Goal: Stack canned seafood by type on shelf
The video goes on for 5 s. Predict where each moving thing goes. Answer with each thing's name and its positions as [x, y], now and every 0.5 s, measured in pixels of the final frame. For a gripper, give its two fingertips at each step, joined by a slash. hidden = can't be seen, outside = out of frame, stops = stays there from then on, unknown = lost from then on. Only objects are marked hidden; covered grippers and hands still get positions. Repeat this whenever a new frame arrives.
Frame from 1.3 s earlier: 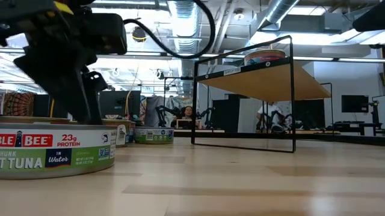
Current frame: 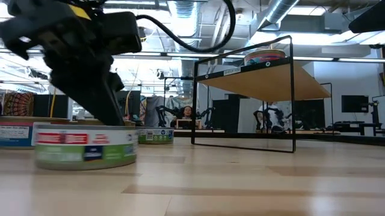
green Bumble Bee tuna can: [85, 147] [93, 145] [100, 143] [108, 141] [108, 141] [108, 141] [114, 142] [115, 140] [116, 142] [124, 143] [142, 142]
robot's left gripper: [114, 136]/[113, 135] [126, 140]/[126, 140] [116, 147]/[116, 147] [129, 93]/[129, 92] [84, 114]/[55, 117] [96, 130]/[70, 148] [83, 135]/[83, 136] [88, 125]/[88, 125] [106, 106]/[82, 118] [90, 128]/[72, 138] [114, 128]/[114, 128]
robot's right gripper: outside/[344, 39] outside/[344, 39] outside/[344, 39] outside/[344, 39] outside/[343, 39] outside/[344, 39] outside/[345, 38] [369, 15]/[345, 53] [368, 13]/[344, 53] [366, 5]/[340, 47] [365, 4]/[340, 46]

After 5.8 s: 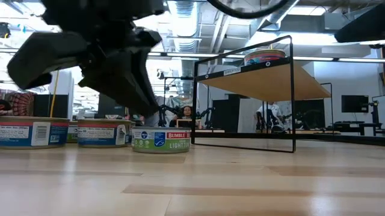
green Bumble Bee tuna can: [161, 140] [161, 140] [162, 140] [151, 139] [124, 124] [120, 120] [120, 120] [118, 120] [119, 117] [189, 53] [231, 16]
robot's left gripper: [153, 112]/[149, 115] [156, 113]/[140, 126] [144, 127]/[132, 136] [118, 137]/[118, 137] [89, 145]/[89, 145] [93, 67]/[87, 66] [148, 75]/[117, 64] [135, 101]/[94, 101] [123, 106]/[106, 106] [185, 40]/[175, 38] [227, 5]/outside
robot's right gripper: [349, 9]/[331, 48] [349, 8]/[331, 47] [349, 5]/[330, 46] [350, 5]/[330, 46] [350, 3]/[330, 45] [349, 3]/[330, 45] [353, 4]/[332, 47] [354, 5]/[332, 47] outside/[343, 46] [318, 4]/[301, 33] outside/[280, 6]

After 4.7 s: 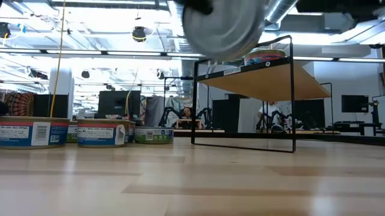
green Bumble Bee tuna can: [224, 21] [236, 13] [248, 6] [261, 0] [280, 0] [298, 6] [313, 32] [303, 42] [299, 50] [302, 62] [304, 68]
robot's left gripper: [214, 16]/[209, 11] [230, 1]/outside outside outside outside [232, 31]/[222, 45] [195, 17]/[183, 23] [200, 18]/[188, 20] outside outside [200, 2]/[186, 2]
robot's right gripper: outside/[291, 18] outside outside outside outside [296, 1]/[298, 12] [313, 30]/[320, 38] [306, 38]/[314, 45] [292, 48]/[300, 55] [294, 64]/[302, 71] [293, 68]/[301, 77]

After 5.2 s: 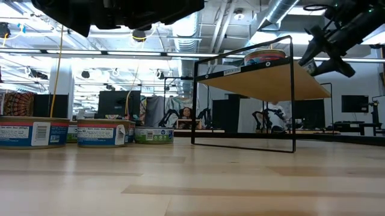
blue can with torn label: [103, 133] [103, 133] [103, 133] [103, 133] [103, 133] [103, 133] [103, 133] [98, 134] [91, 134] [75, 129] [54, 118]
blue and pink seafood can: [31, 133] [31, 133] [31, 133] [31, 133] [31, 133] [31, 133] [31, 133] [31, 133] [29, 133] [26, 133] [23, 133]
robot's left gripper: [201, 5]/[187, 5] [201, 7]/[187, 8] [197, 10]/[182, 9] [153, 43]/[134, 36] [137, 53]/[124, 46] [108, 106]/[87, 107] [105, 118]/[84, 128] [87, 121]/[79, 126] [65, 124]/[65, 124] [40, 127]/[40, 127] outside
robot's right gripper: [295, 70]/[305, 81] [299, 62]/[314, 76] [303, 63]/[319, 77] [318, 35]/[327, 55] outside/[285, 11] outside/[255, 11] outside outside outside outside outside/[247, 1]

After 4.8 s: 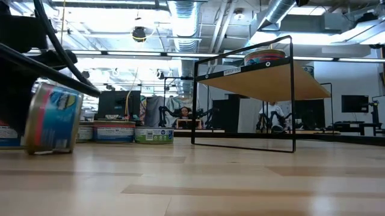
blue can with torn label: [54, 118] [55, 119] [55, 119] [54, 119] [52, 119] [115, 65] [197, 1] [217, 10] [231, 9] [239, 4] [242, 3]
robot's left gripper: [24, 132]/[23, 132] outside [87, 77]/[25, 74] [79, 114]/[13, 114] [69, 109]/[38, 109] [109, 54]/[84, 53] [199, 2]/outside [214, 22]/[212, 11] [232, 23]/[232, 8] [237, 12]/outside [240, 10]/outside
robot's right gripper: outside/[247, 0] outside/[248, 2] outside outside outside outside outside/[304, 7] outside/[274, 14] outside outside/[273, 8] [256, 2]/[263, 19]

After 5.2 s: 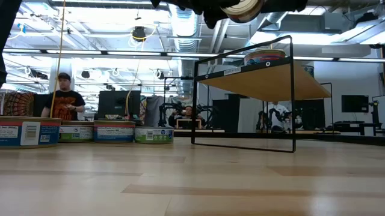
blue can with torn label: [242, 3] [239, 6] [253, 9] [269, 19] [266, 28] [265, 33] [266, 38] [267, 42] stops
robot's left gripper: [239, 11]/[237, 1] [238, 12]/[235, 2] outside [234, 1]/[231, 1] outside [206, 14]/[205, 18] [204, 22]/[201, 28] [203, 24]/[200, 31] [150, 61]/[138, 60] [116, 83]/[103, 81] [120, 112]/[107, 122]
robot's right gripper: outside/[255, 16] outside/[249, 13] outside/[260, 12] [276, 14]/[279, 30] [271, 22]/[275, 40] [263, 23]/[268, 43] [266, 31]/[273, 53] [278, 32]/[289, 58] [285, 12]/[291, 36] outside outside

